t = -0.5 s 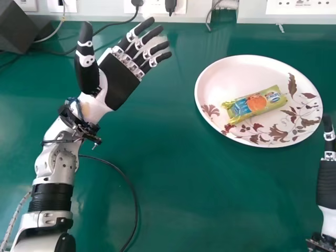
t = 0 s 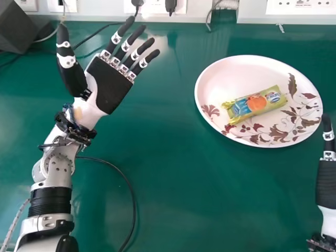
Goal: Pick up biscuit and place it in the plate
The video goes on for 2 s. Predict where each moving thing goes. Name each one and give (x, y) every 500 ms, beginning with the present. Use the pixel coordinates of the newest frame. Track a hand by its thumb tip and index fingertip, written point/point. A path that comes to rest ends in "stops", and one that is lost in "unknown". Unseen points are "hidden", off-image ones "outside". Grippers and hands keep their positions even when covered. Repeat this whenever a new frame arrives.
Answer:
left robot hand: (62, 25)/(132, 18) (40, 32)/(110, 17) (26, 42)/(92, 21) (22, 55)/(82, 34) (19, 69)/(71, 47)
right robot hand: (335, 152)/(326, 115) (335, 152)/(321, 118) (335, 152)/(318, 121) (335, 152)/(317, 122) (335, 152)/(316, 123)

